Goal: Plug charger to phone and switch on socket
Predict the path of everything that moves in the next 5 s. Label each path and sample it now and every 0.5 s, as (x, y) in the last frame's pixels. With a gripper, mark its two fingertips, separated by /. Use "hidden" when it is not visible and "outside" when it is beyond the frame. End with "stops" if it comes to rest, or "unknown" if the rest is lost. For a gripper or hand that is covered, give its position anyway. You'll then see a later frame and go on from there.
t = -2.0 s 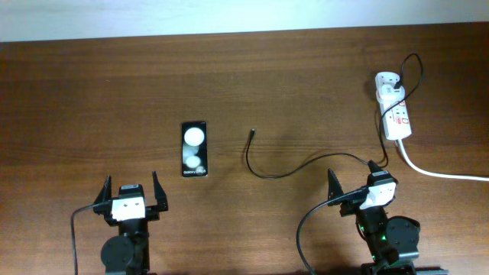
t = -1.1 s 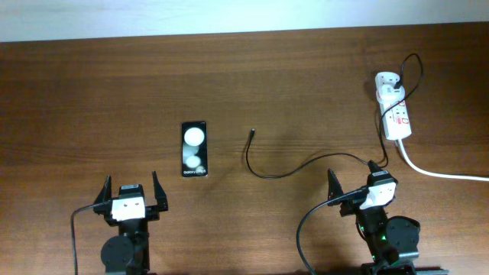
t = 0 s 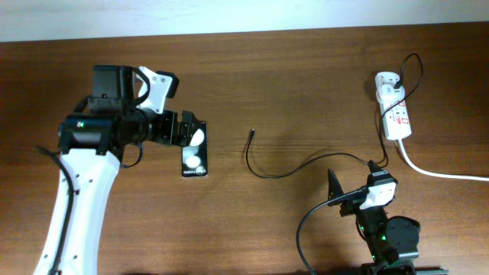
black Galaxy phone: (194, 149) (194, 149) (194, 149) (194, 149) (192, 140) (212, 141) (241, 139) (248, 135) (241, 123) (230, 115) (219, 107)
robot's left gripper: (161, 116)/(197, 124) (172, 149)/(204, 147) (181, 149)/(213, 149) (183, 152)/(207, 151) (180, 140)/(205, 140) (203, 144)/(226, 140) (238, 144)/(255, 129) (248, 147)/(261, 125) (228, 127)/(232, 99) (228, 126)/(230, 97) (215, 119)/(215, 90)

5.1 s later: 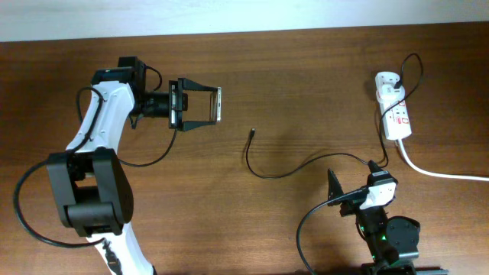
black Galaxy phone: (216, 105) (216, 105) (216, 105) (216, 105) (216, 106) (216, 106) (216, 106) (216, 108) (216, 108) (211, 118) (208, 126)
robot's left gripper: (215, 119)/(215, 90) (215, 119)/(215, 90) (215, 119)/(215, 90) (215, 119)/(215, 90) (215, 119)/(215, 90) (215, 120)/(215, 91) (215, 120)/(215, 92) (214, 122)/(215, 93) (214, 122)/(215, 93) (209, 129)/(213, 102) (203, 138)/(211, 114)
robot's right gripper: (331, 170)/(369, 162) (331, 170)/(369, 162) (329, 171)/(367, 163) (331, 142)/(370, 136) (340, 131)/(383, 124) (332, 131)/(372, 125) (357, 124)/(397, 135) (351, 123)/(389, 134) (350, 123)/(388, 134) (348, 123)/(386, 134) (291, 107)/(322, 114)

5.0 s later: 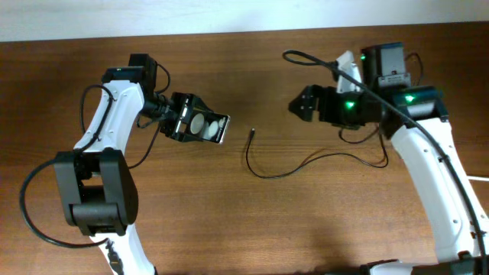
black Galaxy phone: (208, 126) (208, 124) (209, 123) (206, 125) (245, 106) (294, 82) (278, 58) (270, 53) (266, 53) (263, 53) (213, 51)
robot's left gripper: (203, 138)/(211, 114) (205, 135)/(211, 110) (205, 135)/(211, 110) (204, 115)/(204, 115) (214, 97)/(214, 96) (229, 69)/(229, 68) (232, 63)/(233, 56) (257, 52)/(260, 39) (257, 45)/(259, 37) (259, 41)/(259, 40) (204, 36)/(204, 35)
robot's right gripper: (291, 107)/(322, 114) (216, 119)/(236, 124) (209, 121)/(215, 122) (206, 126)/(206, 126) (256, 100)/(257, 100) (305, 87)/(306, 87) (280, 63)/(281, 63) (276, 59)/(276, 59) (270, 66)/(270, 66) (269, 62)/(268, 71) (274, 100)/(290, 128)

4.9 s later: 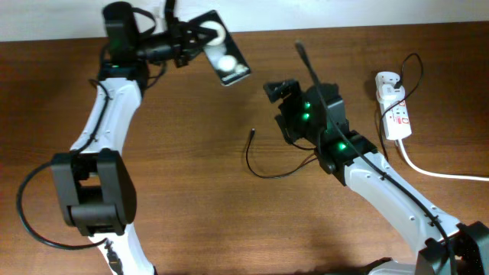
black Galaxy phone: (221, 48) (183, 61) (167, 62) (167, 62) (167, 62) (167, 62) (179, 64) (192, 67) (223, 74) (239, 80) (240, 80)
black charging cable: (346, 154) (346, 154) (346, 154) (346, 154) (346, 154) (350, 157) (345, 150) (341, 144) (340, 150) (330, 150) (330, 149)
robot's left gripper: (224, 36)/(224, 35) (180, 48)/(180, 47) (164, 49)/(164, 48) (164, 49)/(164, 48) (164, 49)/(164, 48) (164, 49)/(164, 48) (165, 50)/(164, 49) (185, 52)/(185, 52) (222, 59)/(222, 58) (241, 65)/(241, 65) (241, 65)/(241, 65)
robot's right gripper: (267, 82)/(276, 112) (281, 139)/(300, 147) (251, 130)/(262, 132) (248, 132)/(258, 134) (250, 135)/(250, 135) (258, 139)/(263, 138) (241, 127)/(241, 127) (254, 113)/(254, 113) (271, 135)/(271, 135) (245, 138)/(245, 138) (248, 133)/(248, 133)

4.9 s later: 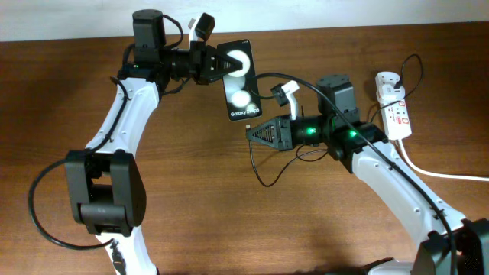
black Galaxy phone: (240, 80) (240, 80) (242, 81) (244, 81) (245, 80) (238, 76) (201, 66) (195, 64) stops
black charging cable: (330, 149) (330, 148) (332, 148) (332, 148) (331, 148) (332, 149) (339, 157) (345, 162) (348, 165) (347, 165) (346, 160)
robot's left gripper: (241, 65)/(241, 65) (242, 66)/(242, 65) (244, 66)/(244, 66) (245, 66)/(245, 66) (246, 65)/(246, 64) (250, 65)/(250, 65) (214, 54)/(214, 54) (194, 50)/(194, 50) stops
robot's right gripper: (248, 135)/(249, 135) (251, 129)/(251, 129) (251, 129)/(251, 129) (251, 130)/(251, 130) (249, 126)/(249, 126) (257, 126)/(257, 126) (268, 135)/(268, 135) (269, 141)/(280, 142) (265, 141)/(281, 144) (255, 153)/(264, 155) (255, 143)/(255, 143)

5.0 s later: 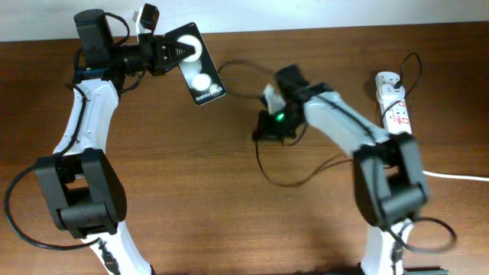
black Galaxy phone: (196, 64) (202, 66) (228, 73) (228, 73) (228, 74) (228, 74) (225, 72) (225, 71) (225, 70) (226, 68) (231, 69)
black charging cable: (346, 160) (345, 150) (329, 145) stops
robot's left gripper: (194, 50)/(194, 50) (200, 52)/(200, 51) (228, 59)/(228, 58) (228, 59)/(228, 59) (228, 60)/(228, 59) (228, 60)/(228, 59) (226, 58)/(226, 57) (225, 56)/(225, 56) (225, 56)/(225, 55) (226, 55)/(226, 54) (229, 52)/(229, 52)
robot's right gripper: (255, 143)/(255, 143) (267, 129)/(267, 129) (240, 125)/(241, 125) (240, 126)/(240, 126) (240, 126)/(240, 126) (240, 125)/(240, 125) (239, 122)/(239, 122) (237, 120)/(238, 120) (238, 118)/(238, 118) (239, 116)/(239, 116) (244, 111)/(244, 111)

